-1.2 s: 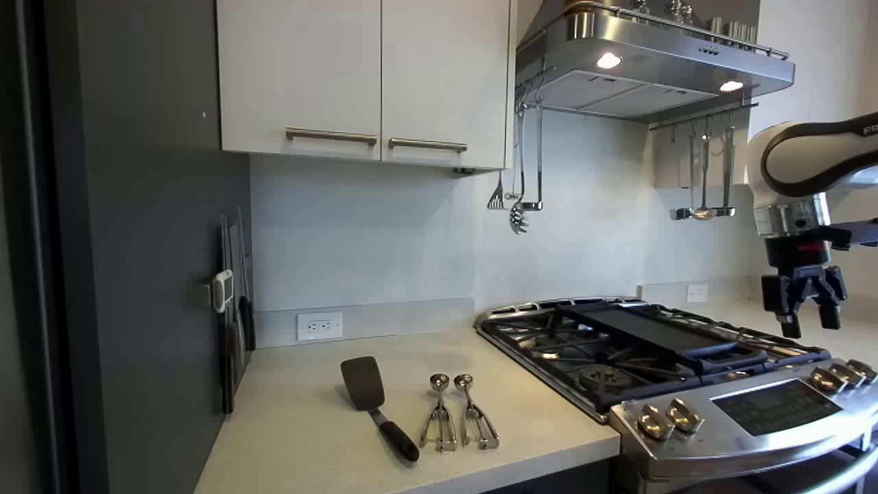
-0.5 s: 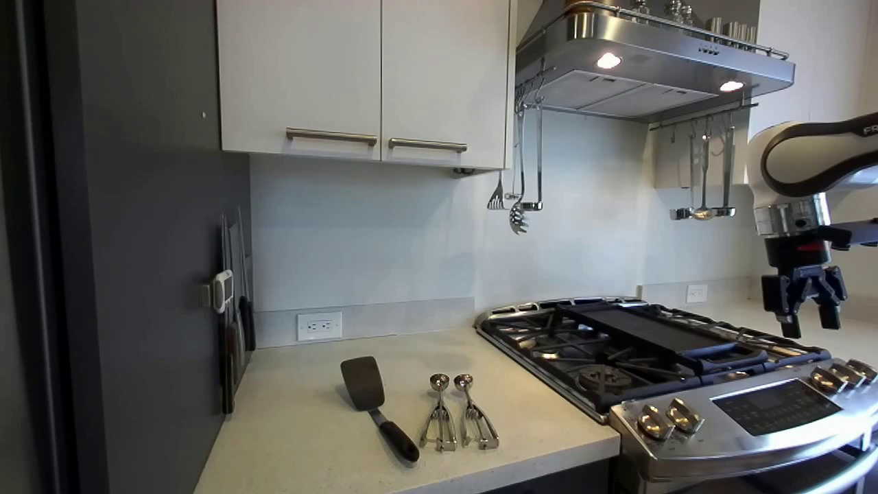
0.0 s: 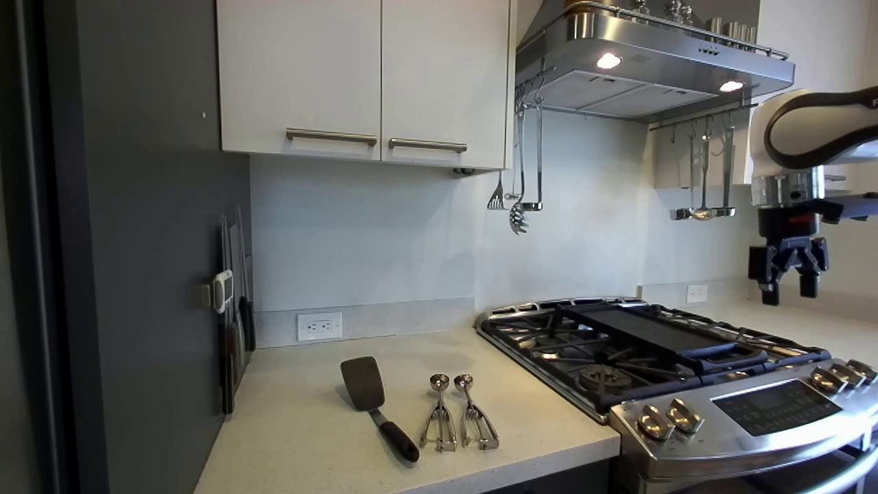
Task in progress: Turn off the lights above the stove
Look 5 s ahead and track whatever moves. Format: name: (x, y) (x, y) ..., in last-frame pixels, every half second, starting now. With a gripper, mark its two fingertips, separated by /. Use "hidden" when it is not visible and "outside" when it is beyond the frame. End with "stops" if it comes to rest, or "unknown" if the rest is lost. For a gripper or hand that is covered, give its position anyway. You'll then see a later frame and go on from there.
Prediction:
gripper: (808, 297)/(773, 305) (765, 194)/(732, 199) (747, 104)/(715, 107) (748, 90)/(715, 92) (753, 45)/(718, 46) (747, 28)/(721, 26) (713, 41)/(708, 40) (709, 44)/(708, 44) stops

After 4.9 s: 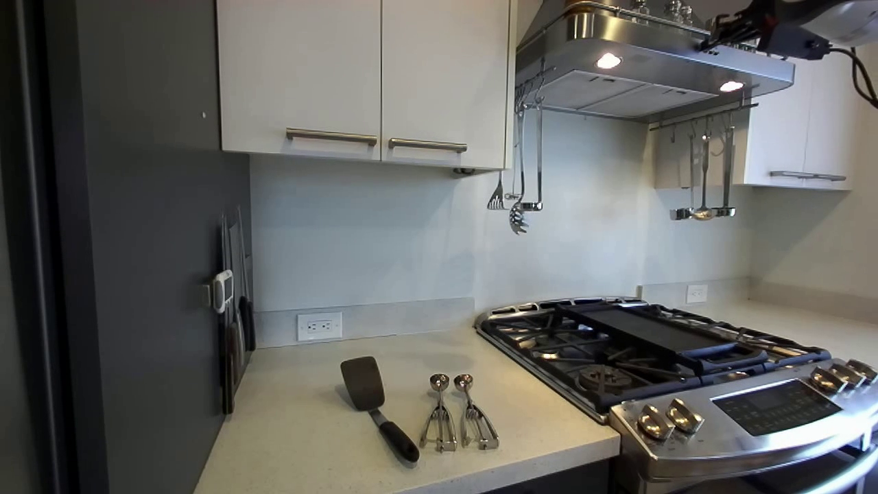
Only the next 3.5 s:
gripper: (704, 48)/(703, 48) (702, 49)/(702, 49) (700, 49)/(700, 49) (701, 50)/(701, 50) (728, 34)/(727, 34) (770, 79)/(759, 80) (824, 146)/(798, 152) (832, 209)/(805, 214)

